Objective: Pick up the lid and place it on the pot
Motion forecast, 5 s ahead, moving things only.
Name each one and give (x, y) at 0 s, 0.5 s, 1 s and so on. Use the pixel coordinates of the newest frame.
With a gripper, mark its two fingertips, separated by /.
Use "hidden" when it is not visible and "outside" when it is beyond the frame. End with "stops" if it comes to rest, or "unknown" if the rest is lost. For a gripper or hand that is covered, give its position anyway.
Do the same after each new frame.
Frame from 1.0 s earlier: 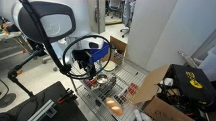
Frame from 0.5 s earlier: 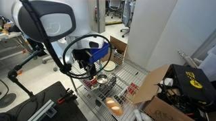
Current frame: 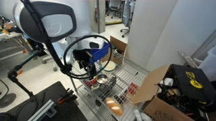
silver metal lid: (89, 77) (89, 77) (89, 77) (89, 77) (89, 77) (89, 77) (89, 77) (90, 75) (93, 71) (99, 71) (103, 74)
gripper: (92, 79)/(83, 69) (96, 76)/(87, 68) (95, 79)/(88, 71) (92, 81)/(86, 75) (93, 79)/(87, 73) (93, 77)/(89, 74) (92, 75)/(91, 74) (93, 74)/(92, 73) (95, 68)/(94, 67) (102, 69)/(101, 67) (105, 72)/(104, 71)

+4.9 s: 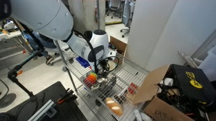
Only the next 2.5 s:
silver metal lid: (103, 73) (104, 77) (103, 79) stops
gripper: (105, 72)/(104, 70) (105, 76)/(104, 74) (105, 78)/(104, 77) (105, 79)/(104, 77) (105, 79)/(102, 74) (102, 80)/(97, 73)

